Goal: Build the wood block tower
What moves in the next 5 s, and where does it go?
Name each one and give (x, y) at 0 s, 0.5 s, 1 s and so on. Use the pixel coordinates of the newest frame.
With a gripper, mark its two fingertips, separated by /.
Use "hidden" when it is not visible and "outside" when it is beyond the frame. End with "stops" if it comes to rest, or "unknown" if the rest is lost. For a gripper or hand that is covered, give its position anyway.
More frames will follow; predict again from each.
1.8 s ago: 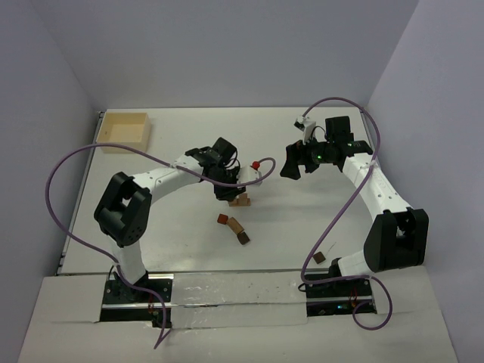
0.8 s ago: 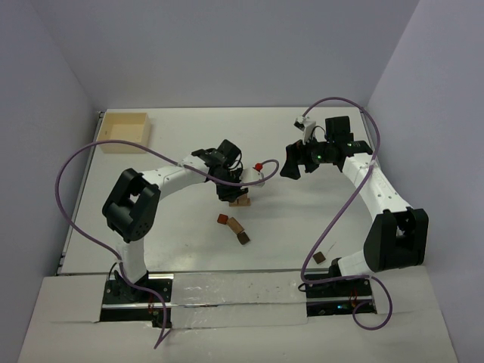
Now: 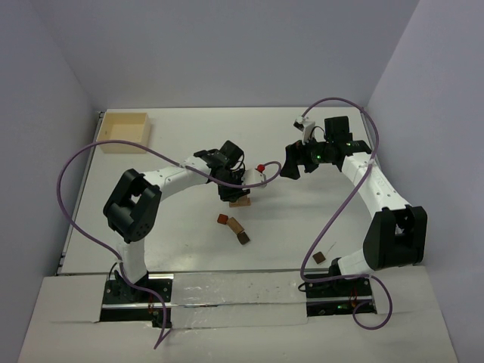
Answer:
robot's left gripper: (234, 195)/(235, 202) (235, 194)/(235, 203) (234, 188)/(236, 210) (234, 181)/(236, 204) (187, 138)/(202, 159) (134, 137)/(157, 140) (112, 138)/(137, 135) (113, 138)/(138, 135) stops
robot's right gripper: (281, 173)/(296, 163) (281, 174)/(296, 163) (281, 174)/(296, 163) (281, 173)/(296, 163) (283, 173)/(299, 161) (250, 222)/(261, 203) (229, 238)/(239, 224) (228, 233)/(238, 221) (231, 228)/(240, 217) (230, 229)/(238, 219) (230, 230)/(235, 223)

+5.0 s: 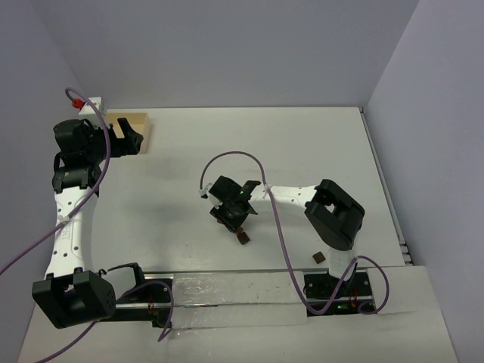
long brown wooden block: (235, 225) hidden hidden hidden hidden hidden hidden hidden hidden hidden (238, 195)
robot's left gripper: (116, 137)/(141, 136) (123, 136)/(147, 137) (141, 136)/(162, 142) (147, 137)/(168, 144) stops
robot's right gripper: (230, 230)/(235, 223) (231, 218)/(234, 210) (243, 199)/(244, 190) (239, 200)/(239, 192) (238, 199)/(237, 191) stops

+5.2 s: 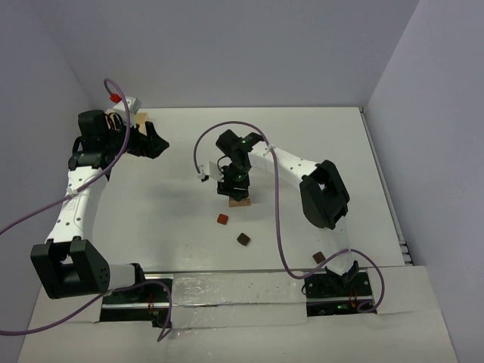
robot's left gripper: (148, 137)/(169, 143) (148, 137)/(168, 143) (148, 137)/(168, 143) (187, 176)/(197, 196) (210, 204)/(211, 213) (214, 198)/(216, 201) (217, 193)/(221, 199) (219, 193)/(224, 200) (220, 190)/(227, 198) stops
robot's right gripper: (238, 201)/(236, 188) (238, 201)/(237, 188) (238, 196)/(237, 183) (259, 188)/(267, 171) (282, 187)/(295, 176) stops

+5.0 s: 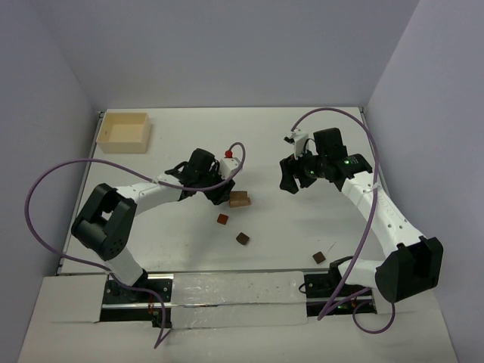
robot's left gripper: (222, 189)/(229, 199) (222, 189)/(229, 198) (218, 188)/(223, 197) (190, 172)/(197, 179) (190, 171)/(197, 178) (191, 169)/(198, 176) (190, 168)/(197, 176) stops
robot's right gripper: (280, 186)/(294, 176) (280, 186)/(294, 176) (270, 183)/(279, 174) (254, 207)/(254, 206) (249, 216)/(261, 200) (264, 202)/(263, 179) (255, 196)/(248, 175) (252, 202)/(246, 182) (248, 207)/(242, 186) (246, 209)/(240, 189) (245, 209)/(239, 188)

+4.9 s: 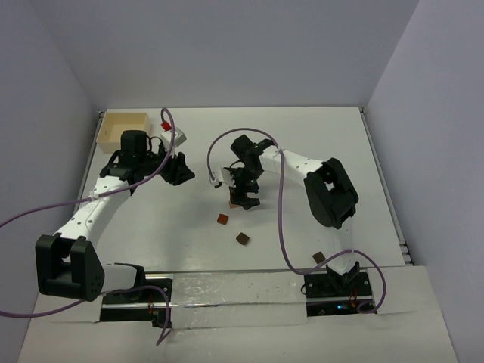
robot's left gripper: (187, 167)/(195, 175) (186, 167)/(194, 174) (186, 166)/(193, 173) (185, 166)/(193, 173) (185, 166)/(192, 173) (185, 166)/(192, 173) (184, 166)/(192, 173) (184, 166)/(192, 173) (184, 166)/(192, 172) (181, 163)/(192, 172) (179, 161)/(190, 171)
robot's right gripper: (245, 210)/(239, 189) (246, 212)/(239, 192) (246, 211)/(241, 192) (247, 211)/(242, 192) (247, 209)/(243, 195) (247, 208)/(243, 197) (246, 207)/(243, 198) (246, 207)/(243, 197) (247, 212)/(240, 191) (245, 211)/(240, 190) (244, 199)/(238, 175)

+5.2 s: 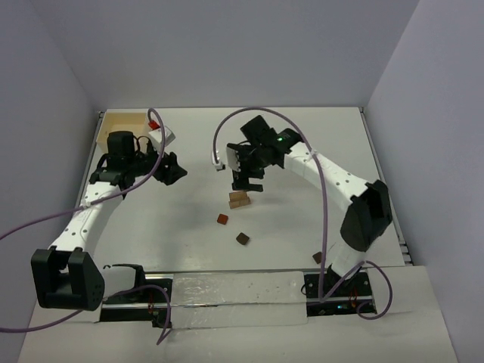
red-brown cube: (222, 219) (222, 219) (222, 219) (222, 219) (222, 219) hidden hidden (236, 186) (237, 191) hidden hidden
robot's left gripper: (176, 161)/(187, 172) (191, 189)/(195, 205) (208, 208)/(207, 224) (217, 207)/(215, 222) (224, 210)/(221, 223) (224, 216)/(221, 226) (223, 218)/(221, 226) (234, 184)/(236, 192) (236, 188)/(238, 194) stops
robot's right gripper: (245, 190)/(242, 164) (279, 175)/(288, 149) (293, 168)/(308, 149) (292, 164)/(308, 146) (292, 165)/(309, 147) (293, 165)/(309, 147) (293, 165)/(309, 146) (293, 166)/(310, 148) stops

